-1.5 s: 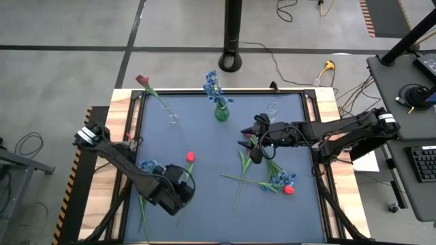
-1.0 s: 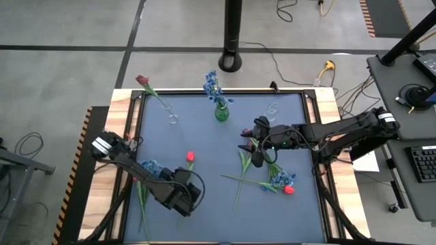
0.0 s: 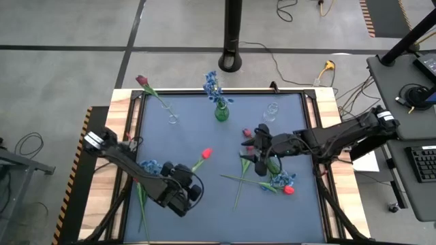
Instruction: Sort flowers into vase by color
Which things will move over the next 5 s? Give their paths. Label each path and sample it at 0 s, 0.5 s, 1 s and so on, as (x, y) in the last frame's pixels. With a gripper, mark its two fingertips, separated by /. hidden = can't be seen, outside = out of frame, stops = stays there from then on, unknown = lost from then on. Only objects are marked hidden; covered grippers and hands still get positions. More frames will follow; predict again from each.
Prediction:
bright red tulip: (191, 172) (209, 175) (227, 177) (228, 176) (230, 176) (239, 165) (266, 121) (280, 96) (283, 89) (285, 85) (285, 86)
robot's left gripper: (193, 173)/(193, 173) (218, 182)/(218, 182) (224, 179)/(224, 180) (225, 177)/(225, 177) (226, 175)/(226, 176) (218, 174)/(220, 185) (204, 169)/(207, 179) (203, 168)/(205, 178) stops
robot's right gripper: (240, 156)/(242, 146) (240, 172)/(240, 161) (228, 184)/(228, 172) (225, 181)/(225, 172) (225, 176)/(225, 176) (229, 166)/(229, 166) (264, 106)/(265, 106) (282, 83)/(282, 83) (287, 77)/(287, 76) stops

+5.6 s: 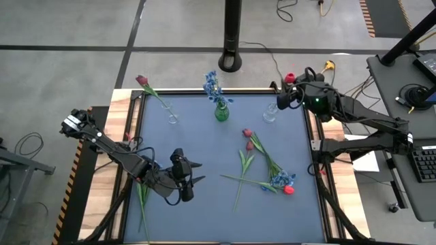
dark red tulip: (243, 170) (243, 170) (243, 170) (243, 170) (243, 170) (243, 170) (243, 170) (243, 170) (242, 168) (240, 164) (233, 154)
robot's left gripper: (202, 166)/(205, 176) (202, 166)/(205, 176) (202, 172)/(205, 181) (193, 190)/(195, 198) (210, 191)/(212, 201) (238, 174)/(242, 182) (243, 165)/(249, 174) (242, 163)/(248, 170) (243, 165)/(245, 167) (241, 163)/(241, 164) (232, 154)/(232, 154)
robot's right gripper: (283, 81)/(289, 78) (282, 84)/(292, 79) (285, 78)/(295, 72) (275, 97)/(278, 90) (267, 137)/(267, 128) (277, 153)/(277, 145) stops

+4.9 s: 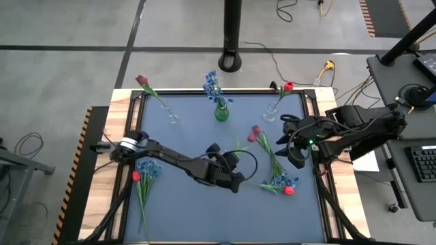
dark red tulip: (234, 154) (228, 156) (219, 166) (192, 127) (172, 82) (168, 69) (171, 69) (169, 70) (173, 83) (172, 86) (171, 88)
robot's left gripper: (234, 155)/(234, 155) (223, 160)/(223, 160) (214, 171)/(214, 171) (192, 129)/(192, 129) (176, 86)/(176, 86) (170, 74)/(171, 74) (173, 75)/(173, 75) (169, 73)/(170, 74) (166, 72)/(171, 75) (165, 75)/(171, 79) (188, 118)/(191, 125)
robot's right gripper: (275, 153)/(276, 144) (272, 150)/(273, 140) (250, 162)/(250, 151) (235, 170)/(235, 158) (234, 171)/(233, 159) (234, 171)/(234, 159) (234, 171)/(234, 159) (234, 171)/(234, 159) (234, 171)/(234, 159) (234, 171)/(234, 159) (237, 170)/(238, 159)

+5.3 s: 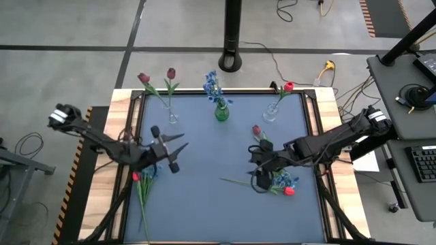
bright red tulip: (266, 186) (266, 186) (266, 186) (266, 186) (266, 186) (266, 186) (260, 184) (247, 171) (241, 163) (255, 168) (258, 169)
robot's left gripper: (185, 136)/(188, 143) (193, 161)/(194, 168) (223, 178)/(223, 185) (242, 180)/(241, 187) (243, 180)/(243, 185) (242, 182)/(242, 182) (233, 181)/(233, 181) (212, 168)/(212, 168) (214, 167)/(214, 167) (230, 172)/(230, 172) (230, 172)/(230, 172)
robot's right gripper: (249, 173)/(250, 163) (262, 181)/(263, 172) (274, 188)/(276, 178) (272, 187)/(273, 176) (271, 186)/(272, 175) (271, 185)/(272, 174) (272, 184)/(272, 173) (272, 175)/(272, 164) (250, 177)/(251, 165) (241, 179)/(241, 166) (237, 174)/(238, 171)

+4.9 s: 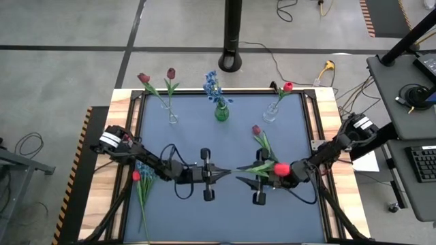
bright red tulip: (258, 169) (259, 168) (263, 148) (271, 115) (272, 103) (272, 97) stops
robot's left gripper: (231, 172)/(231, 172) (230, 170)/(231, 176) (222, 162)/(224, 172) (218, 166)/(220, 176) stops
robot's right gripper: (237, 176)/(238, 169) (238, 173)/(238, 173) (246, 148)/(246, 148) (264, 106)/(264, 106) (269, 92)/(269, 92) (270, 89)/(270, 89) (269, 90)/(269, 90) (268, 92)/(268, 92) stops

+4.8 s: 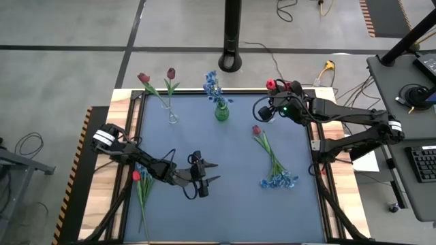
robot's left gripper: (218, 166)/(220, 176) (218, 166)/(220, 176) (218, 166)/(220, 176) (220, 170)/(221, 179) (218, 180)/(218, 191) (191, 178)/(192, 188) (186, 190)/(187, 200) (189, 191)/(190, 202) (193, 190)/(195, 200) (195, 187)/(198, 197) (197, 188)/(199, 198)
robot's right gripper: (268, 93)/(268, 93) (266, 95)/(270, 91) (267, 94)/(275, 89) (267, 94)/(275, 88) (265, 102)/(272, 95) (261, 140)/(265, 132) (268, 157)/(272, 149) (272, 159)/(277, 151) (273, 159)/(278, 153) (270, 159)/(275, 154) (272, 158)/(272, 157)

